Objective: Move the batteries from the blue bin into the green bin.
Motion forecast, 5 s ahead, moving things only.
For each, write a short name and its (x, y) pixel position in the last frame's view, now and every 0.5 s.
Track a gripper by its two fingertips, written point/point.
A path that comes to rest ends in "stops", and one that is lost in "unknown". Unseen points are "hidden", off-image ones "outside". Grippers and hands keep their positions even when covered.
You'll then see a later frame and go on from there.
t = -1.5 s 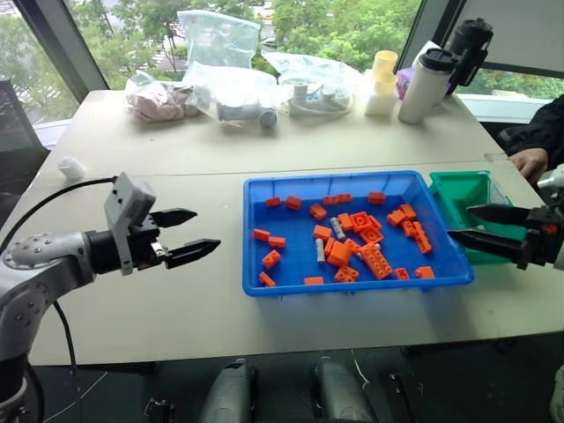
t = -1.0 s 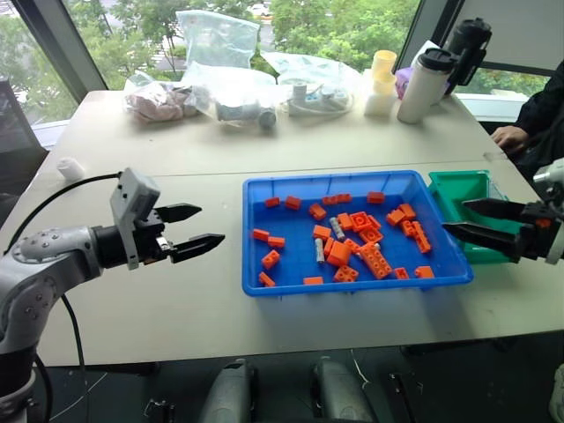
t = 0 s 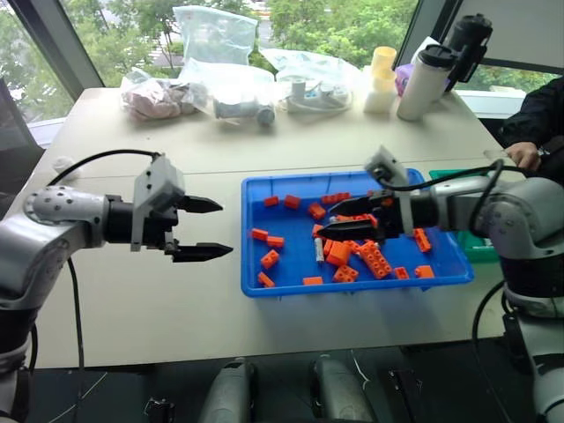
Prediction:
grey battery: (320, 251) (310, 252) (301, 253) (292, 255) (295, 252) (421, 126) (477, 190) (463, 217) (466, 218) hidden hidden
large orange square brick: (339, 254) (344, 256) (349, 258) stops
left gripper: (224, 208)/(234, 249) (229, 209)/(242, 249) (234, 209)/(250, 248) (239, 212)/(256, 250) (239, 204)/(257, 241) (268, 183)/(285, 222) (299, 180)/(313, 220) (286, 183)/(299, 224) (257, 194)/(268, 235) stops
right gripper: (328, 211)/(316, 233) (316, 222)/(303, 248) (303, 233)/(290, 262) (284, 239)/(275, 271) (288, 246)/(290, 253) (416, 125)/(412, 130) (473, 183)/(471, 189) (454, 185)/(444, 193) (387, 168)/(360, 189) (351, 212)/(333, 230) (341, 225)/(322, 242)

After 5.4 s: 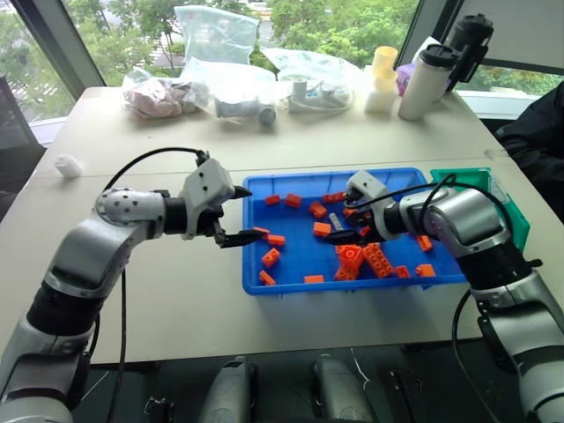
grey battery: (337, 224) (336, 218) (351, 200) (420, 198) (489, 196) hidden hidden hidden hidden hidden (471, 234)
long orange brick: (377, 259) (377, 259) (377, 259) (377, 259) (377, 259) (377, 259) (377, 259) (377, 259) (377, 260) (389, 241) (398, 209)
large orange square brick: (351, 256) (351, 256) (351, 256) (351, 256) (351, 256) (351, 256) (351, 256) (351, 256) (351, 256) (342, 254) (339, 253)
left gripper: (253, 194)/(268, 233) (256, 192)/(270, 231) (263, 189)/(278, 229) (295, 183)/(308, 225) (327, 177)/(338, 220) (311, 189)/(321, 232) (292, 202)/(300, 247) (283, 209)/(290, 254) (284, 207)/(293, 252) (281, 204)/(291, 248) (284, 203)/(293, 247)
right gripper: (345, 220)/(323, 239) (336, 215)/(330, 221) (352, 198)/(347, 203) (418, 196)/(415, 201) (485, 195)/(482, 199) (453, 212)/(443, 221) (416, 229)/(398, 246) (386, 246)/(363, 266) (381, 253)/(364, 267) (394, 233)/(381, 246) (397, 204)/(389, 210)

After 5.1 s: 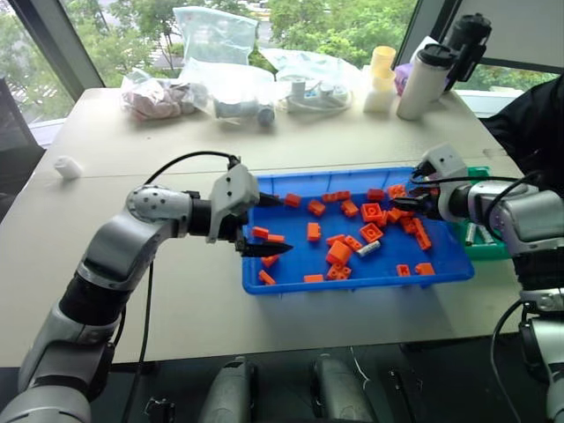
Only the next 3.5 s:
grey battery: (368, 249) (368, 249) (368, 249) (368, 249) (371, 239) (393, 212) (422, 206) (451, 200)
orange square brick: (371, 233) (371, 233) (371, 233) (373, 233) (379, 228) stops
left gripper: (285, 203)/(293, 247) (279, 202)/(290, 246) (282, 200)/(292, 244) (281, 193)/(293, 237) (280, 193)/(293, 237) (287, 189)/(299, 233) (299, 182)/(311, 225) (311, 175)/(323, 217)
right gripper: (397, 198)/(390, 203) (409, 199)/(389, 225) (376, 218)/(368, 256) (367, 232)/(376, 269) (372, 235)/(373, 243) (397, 207)/(396, 214) (436, 188)/(431, 193) (475, 169)/(467, 173)

